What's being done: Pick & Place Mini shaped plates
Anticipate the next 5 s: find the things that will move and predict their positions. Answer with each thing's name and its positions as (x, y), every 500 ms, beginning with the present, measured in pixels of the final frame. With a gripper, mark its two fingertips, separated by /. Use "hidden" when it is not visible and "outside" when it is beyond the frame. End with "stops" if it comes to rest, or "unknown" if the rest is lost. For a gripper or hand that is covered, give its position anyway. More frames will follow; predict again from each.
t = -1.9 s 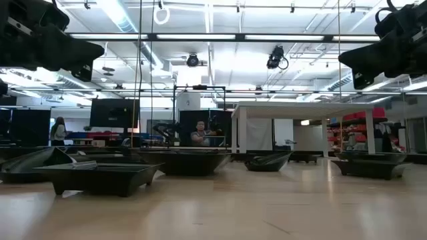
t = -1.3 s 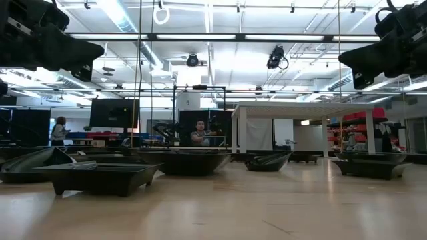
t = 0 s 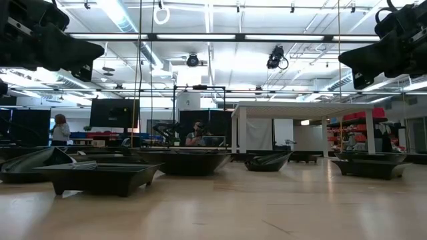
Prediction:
small black oval dish: (202, 159) (202, 159) (202, 159) (202, 159) (202, 159) (202, 159) (202, 159) (202, 159) (199, 137) (252, 71) (293, 89)
robot's right gripper: (342, 58)/(339, 61) (342, 58)/(339, 61) (338, 28)/(336, 31) (320, 43)/(319, 46) (259, 78)/(259, 83) (215, 131)/(219, 135) (209, 153)/(214, 157) (206, 155)/(209, 157) (204, 125)/(204, 125) (254, 50)/(254, 51) (304, 91)/(304, 91)

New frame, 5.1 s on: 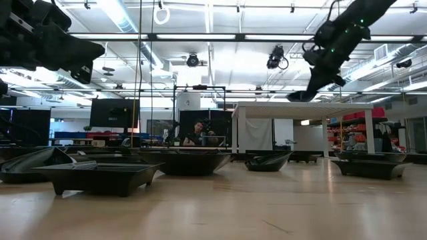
black leaf-shaped dish: (268, 162) (268, 162) (268, 162) (268, 162) (268, 162) (268, 162) (268, 162) (269, 163) (268, 163) (267, 163) (263, 132)
robot's right gripper: (307, 95)/(307, 95) (314, 107)/(314, 107) (313, 105)/(317, 107) (289, 65)/(293, 68) (295, 61)/(288, 73) (302, 141)/(301, 150) (297, 149)/(300, 155) (270, 160)/(274, 165) (267, 158)/(271, 163) (257, 153)/(258, 160) (251, 161)/(252, 162)

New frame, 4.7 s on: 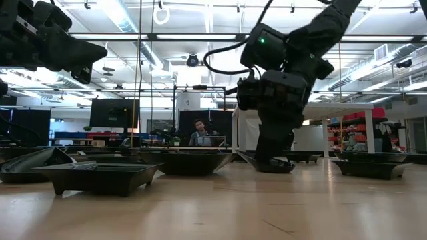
black leaf-shaped dish: (267, 163) (261, 111) (255, 59) (253, 50) (254, 90) (254, 99) hidden hidden hidden hidden hidden
robot's right gripper: (257, 161)/(258, 166) (247, 149)/(248, 150) (236, 29)/(236, 30) (251, 53)/(251, 54) (253, 94)/(253, 94) (253, 98)/(254, 99) (254, 99)/(257, 100) (250, 66)/(251, 68) (313, 77)/(310, 80) (343, 138)/(328, 141) (354, 171)/(339, 171)

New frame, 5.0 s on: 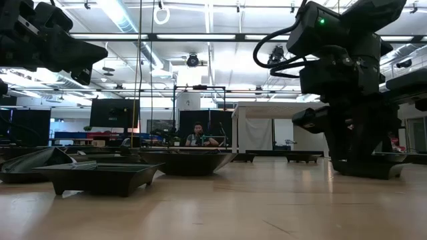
black square footed plate: (369, 169) (340, 125) (311, 88) (293, 84) (298, 97) (298, 99) stops
robot's right gripper: (354, 171)/(339, 171) (335, 163)/(334, 163) (292, 70)/(291, 71) (291, 82)/(291, 82) (295, 96)/(295, 96) (294, 97)/(293, 97) (292, 96)/(290, 96) (287, 96)/(286, 96) (286, 110)/(286, 110) (286, 106)/(286, 106) (284, 65)/(284, 65)

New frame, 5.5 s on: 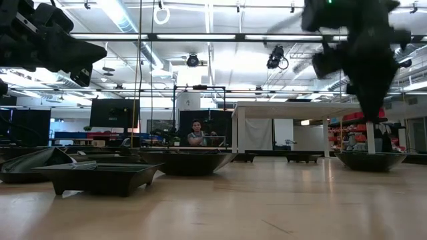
black shallow bowl-shaped plate: (371, 161) (371, 161) (371, 161) (371, 161) (371, 161) (360, 147) (333, 111) (306, 76) (309, 82) (311, 96) (307, 98)
robot's right gripper: (372, 123)/(370, 125) (365, 150)/(369, 153) (365, 151)/(370, 153) (367, 151)/(373, 154) (371, 159)/(377, 162) (369, 159)/(372, 161) (344, 136)/(344, 136) (302, 66)/(302, 66) (321, 82)/(321, 82) (319, 91)/(320, 91) (315, 95)/(315, 95)

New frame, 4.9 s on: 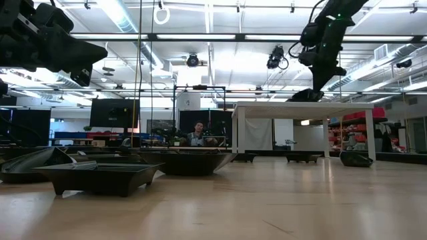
black shallow bowl-shaped plate: (307, 97) (305, 101) (305, 102) (305, 102) (302, 102) (297, 102) stops
robot's right gripper: (315, 93)/(315, 93) (315, 97)/(317, 97) (310, 83)/(316, 85) (319, 92)/(320, 94) (316, 102)/(316, 102) (316, 103)/(316, 103) (310, 78)/(310, 79) (326, 113)/(323, 113) (317, 141)/(309, 137) (315, 154)/(309, 150) (319, 161)/(313, 158)

